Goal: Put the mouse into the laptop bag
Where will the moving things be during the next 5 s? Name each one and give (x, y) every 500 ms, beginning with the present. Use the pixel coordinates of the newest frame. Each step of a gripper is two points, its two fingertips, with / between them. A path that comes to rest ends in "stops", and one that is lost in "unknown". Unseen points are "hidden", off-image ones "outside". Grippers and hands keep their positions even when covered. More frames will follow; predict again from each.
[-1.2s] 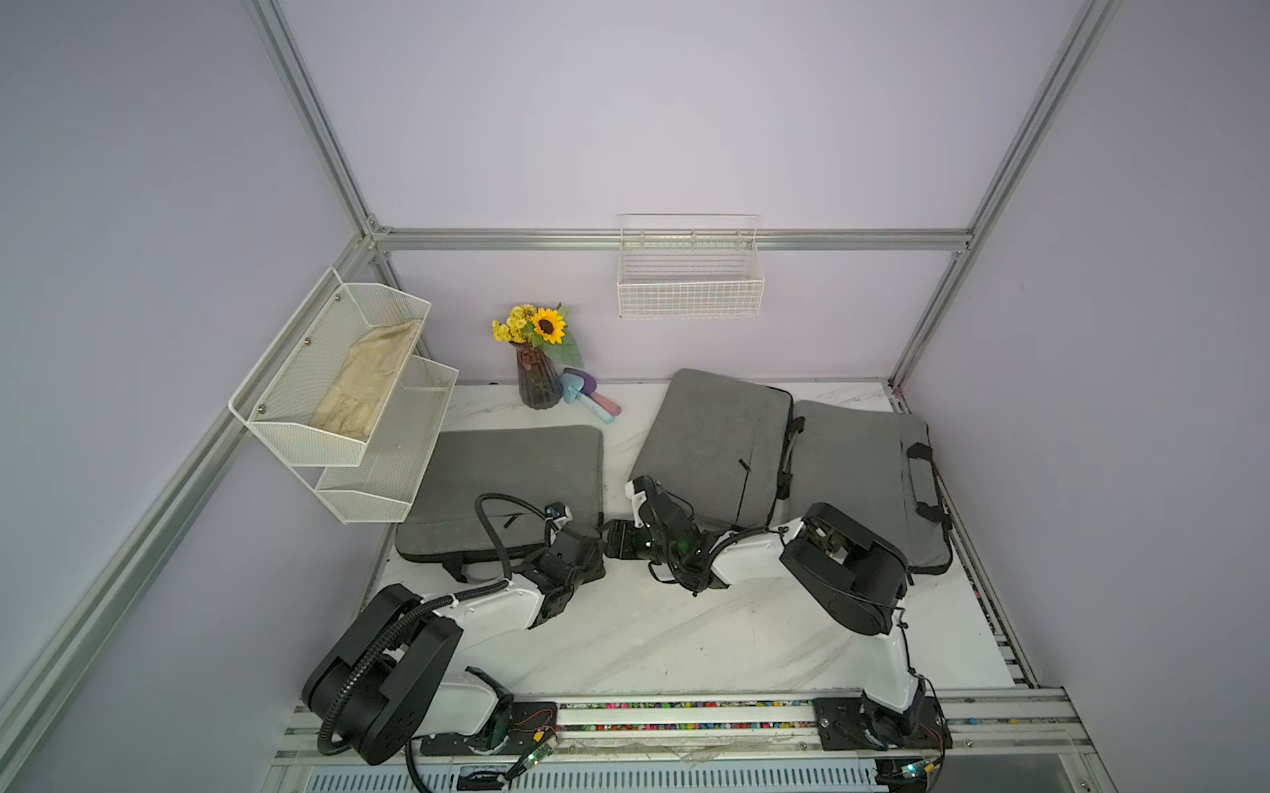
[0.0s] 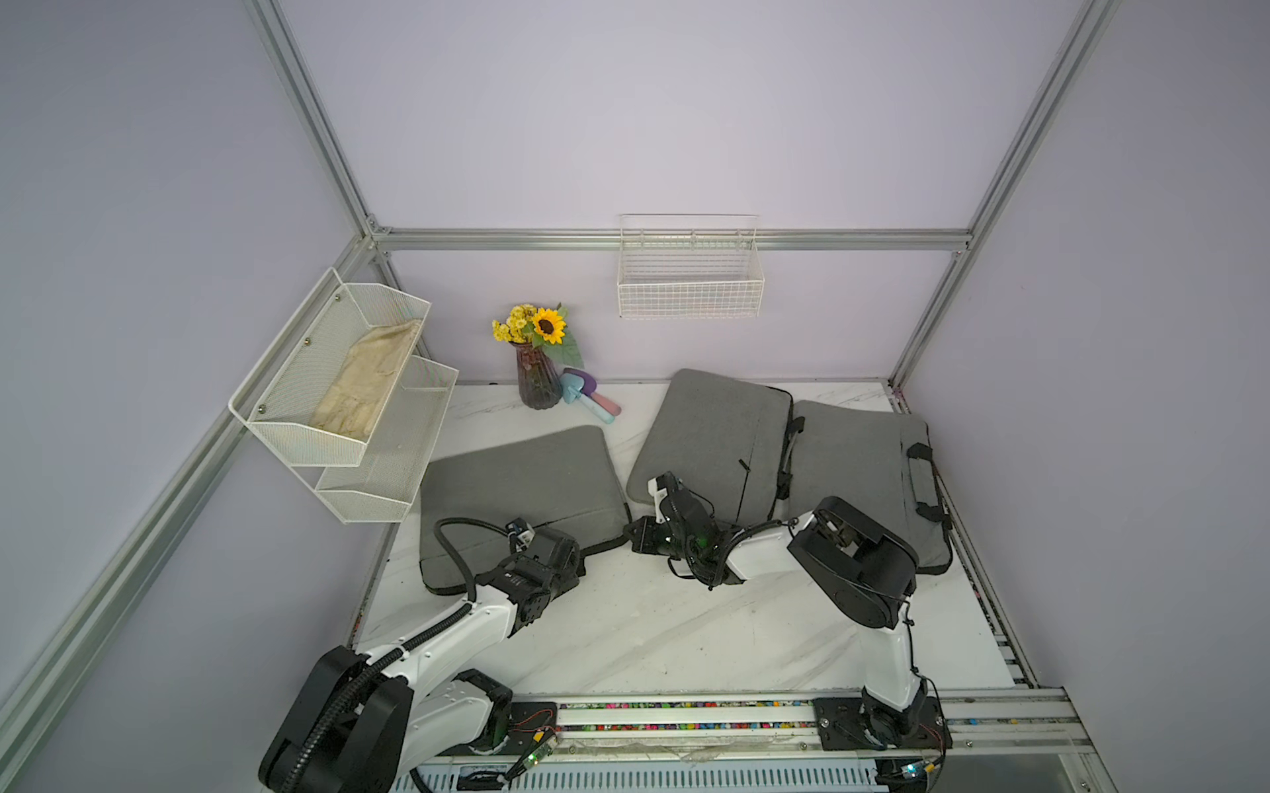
grey laptop bag: (522, 506) (528, 506) (526, 506) (522, 510) (529, 501) (536, 493) (542, 490) (545, 493) stops
robot's left gripper: (552, 575)/(553, 574) (519, 589)/(520, 588) (528, 595)/(529, 595) (545, 596)/(545, 596) (538, 594)/(538, 593) (538, 596)/(539, 596) (556, 604)/(557, 603) (574, 603)/(575, 602) (574, 602)/(575, 602) (550, 604)/(551, 604) (521, 604)/(522, 603)
robot's right gripper: (627, 528)/(628, 528) (639, 519)/(640, 519) (610, 545)/(635, 549) (583, 544)/(599, 549) (593, 517)/(594, 517) (616, 483)/(617, 483) (632, 478)/(657, 484) (574, 570)/(597, 574) (571, 569)/(579, 571) (584, 565)/(585, 565) (595, 566)/(595, 566)

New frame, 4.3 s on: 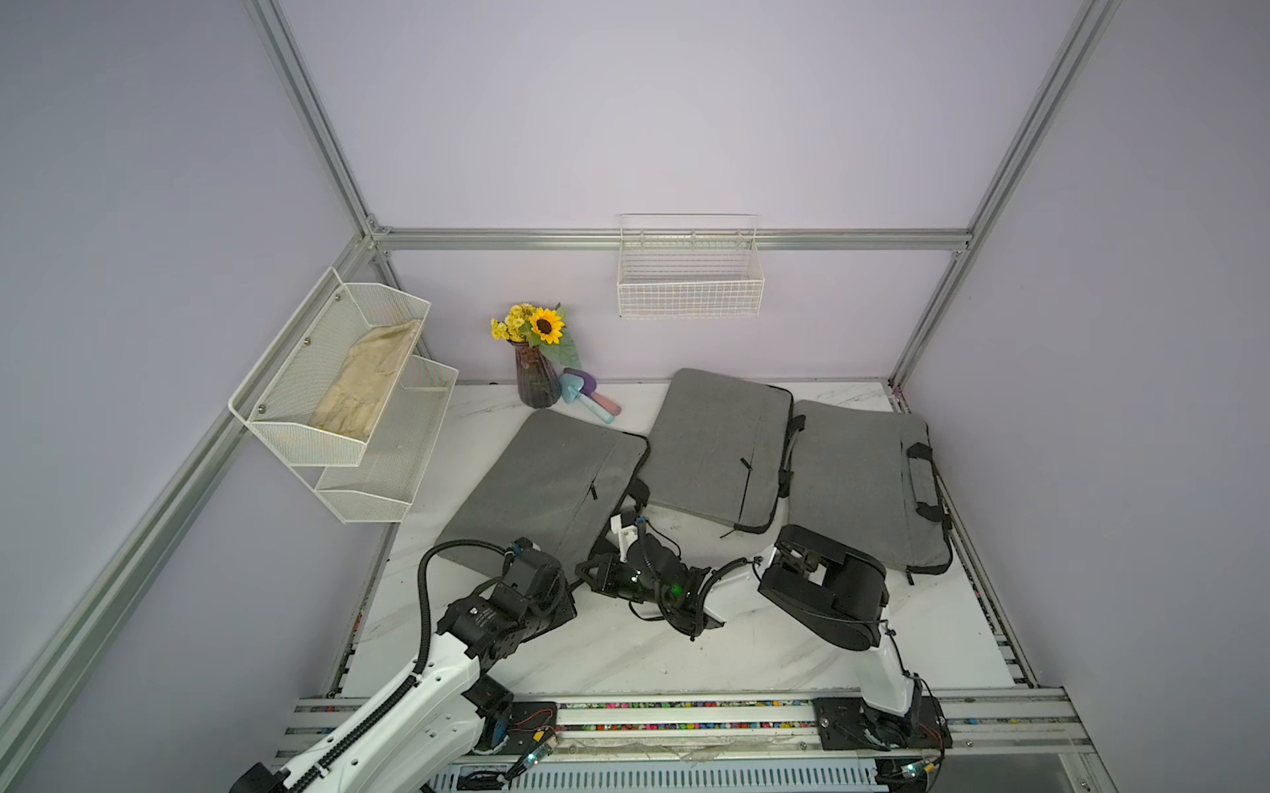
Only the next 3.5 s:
robot's left gripper: (563, 603)/(564, 602) (538, 603)/(539, 602) (500, 620)/(533, 592) (466, 534)/(514, 506) (459, 524)/(511, 507) (467, 512)/(516, 502) (480, 502)/(528, 496) (480, 502)/(528, 496)
robot's right gripper: (578, 568)/(579, 569) (589, 567)/(589, 567) (590, 556)/(611, 559) (648, 498)/(682, 504) (754, 457)/(804, 458) (786, 458)/(833, 462) (814, 453)/(860, 461) (813, 451)/(859, 459)

